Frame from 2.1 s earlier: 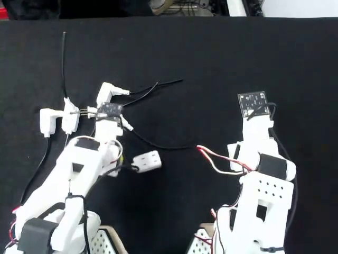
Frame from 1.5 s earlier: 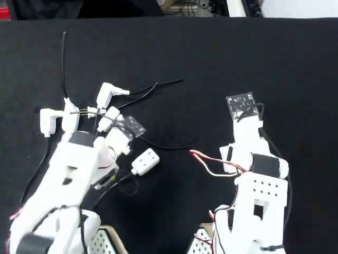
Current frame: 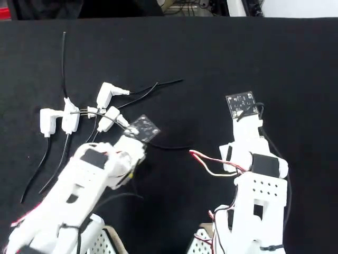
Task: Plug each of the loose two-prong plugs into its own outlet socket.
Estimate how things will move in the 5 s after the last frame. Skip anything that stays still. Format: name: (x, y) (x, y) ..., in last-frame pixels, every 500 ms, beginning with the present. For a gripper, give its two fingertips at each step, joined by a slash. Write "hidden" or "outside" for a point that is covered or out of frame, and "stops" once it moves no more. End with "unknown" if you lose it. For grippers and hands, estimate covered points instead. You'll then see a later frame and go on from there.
left gripper: (132, 176)/(118, 165) (119, 183)/(102, 170) (95, 169)/(77, 164) (63, 142)/(48, 151) (62, 142)/(45, 151) (76, 145)/(53, 150) (80, 124)/(55, 131) (94, 95)/(67, 106) (100, 81)/(75, 99) (97, 89)/(77, 104) (94, 107)/(82, 115)
right gripper: (238, 143)/(246, 142) (232, 144)/(241, 142) (221, 134)/(230, 131) (206, 118)/(215, 113) (191, 98)/(201, 93) (183, 91)/(194, 87) (201, 109)/(212, 105) (225, 131)/(236, 127) (223, 141)/(234, 137) stops

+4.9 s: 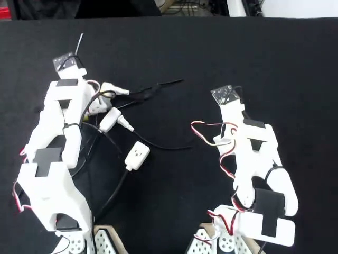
white two-prong plug with black cord: (95, 110) (93, 106) hidden hidden hidden hidden hidden hidden hidden (119, 110) (119, 110)
white socket and plug pair with black cords: (110, 94) (105, 87) (106, 89) (106, 89) (106, 89) (106, 89) (106, 88) (107, 90) hidden (107, 90) (107, 90)
white socket and plug pair with black cords: (114, 120) (114, 120) (120, 131) (122, 133) (127, 136) stops
left gripper: (93, 112)/(83, 117) (98, 88)/(77, 103) (111, 101)/(88, 112) (113, 108)/(89, 118) (112, 117)/(87, 125) (110, 120)/(83, 126) (109, 117)/(92, 118) (126, 114)/(108, 113) (144, 101)/(115, 106) (93, 111)/(68, 118) (78, 144)/(60, 147)
right gripper: (223, 143)/(234, 139) (223, 143)/(234, 139) (223, 143)/(234, 139) (223, 143)/(234, 139) (223, 143)/(234, 139) (223, 143)/(234, 139) (223, 143)/(234, 139) (224, 143)/(235, 139) (226, 143)/(237, 138) (215, 140)/(225, 134) (173, 144)/(182, 134)

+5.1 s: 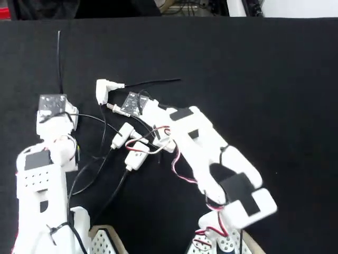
white two-prong plug with black cord: (119, 110) (119, 110) hidden (117, 113) (116, 111) (116, 111) (117, 111) (118, 112) (118, 112) (131, 112) (185, 126)
white socket and plug pair with black cords: (127, 136) (127, 136) (129, 133) (133, 129) stops
left gripper: (77, 151)/(61, 153) (73, 158)/(59, 159) (74, 158)/(59, 159) stops
right gripper: (163, 145)/(172, 134) (157, 142)/(166, 131) (146, 147)/(155, 135) (153, 140)/(160, 131) (152, 138)/(159, 130) (154, 140)/(161, 131) (162, 138)/(168, 131) (167, 135)/(172, 129) (172, 132)/(176, 127) (189, 120)/(193, 116) (217, 108)/(221, 104)

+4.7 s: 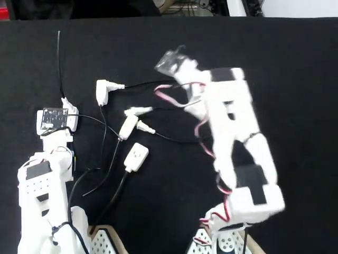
white two-prong plug with black cord: (138, 111) (216, 135) (210, 145) (206, 152) (207, 153) (209, 152) (214, 143) hidden hidden hidden hidden
left gripper: (75, 159)/(60, 160) (76, 160)/(61, 160) (76, 160)/(61, 160) (76, 160)/(61, 160) (76, 160)/(61, 160) (76, 160)/(61, 160) (78, 159)/(63, 159) (103, 153)/(88, 150) (144, 159)/(124, 150) (151, 162)/(131, 152) (149, 163)/(131, 153)
right gripper: (199, 112)/(203, 108) (229, 105)/(233, 101) (217, 124)/(225, 118) (207, 144)/(218, 135) (202, 152)/(214, 144) (202, 150)/(212, 144) (209, 140)/(217, 136) (233, 132)/(242, 130) (261, 136)/(270, 138) (264, 138)/(272, 139) (260, 138)/(268, 139)

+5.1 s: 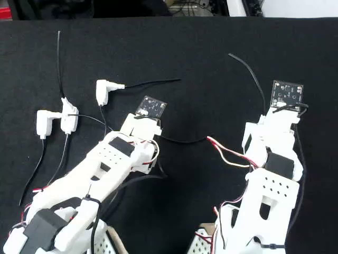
left gripper: (149, 163)/(131, 153) (147, 164)/(128, 155) (144, 169)/(127, 159) (135, 169)/(116, 160) (136, 164)/(116, 157) (137, 163)/(117, 156) (139, 163)/(118, 156) (139, 162)/(118, 156) (134, 166)/(115, 158) (129, 174)/(113, 165) (138, 181)/(123, 171)

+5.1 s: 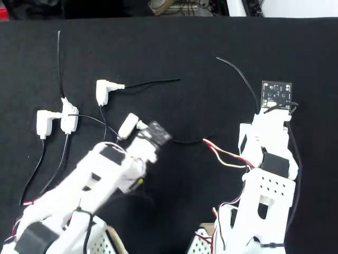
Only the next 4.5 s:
empty white outlet socket with black cord: hidden hidden hidden hidden (132, 161) (127, 157) (126, 156) (126, 155) (123, 152) (120, 149)
left gripper: (140, 183)/(125, 172) (152, 201)/(136, 183) (149, 189)/(134, 172) (146, 176)/(132, 162) (140, 166)/(126, 154) (127, 157)/(115, 149) (125, 155)/(113, 147) (125, 155)/(112, 147) (123, 151)/(110, 144) (121, 148)/(107, 142)
right gripper: (252, 138)/(261, 139) (247, 139)/(256, 139) (225, 137)/(233, 136) (202, 135)/(211, 132) (174, 139)/(182, 134) (138, 150)/(144, 144) (132, 150)/(138, 144) (134, 148)/(140, 141) (136, 159)/(143, 152) (139, 170)/(145, 163)

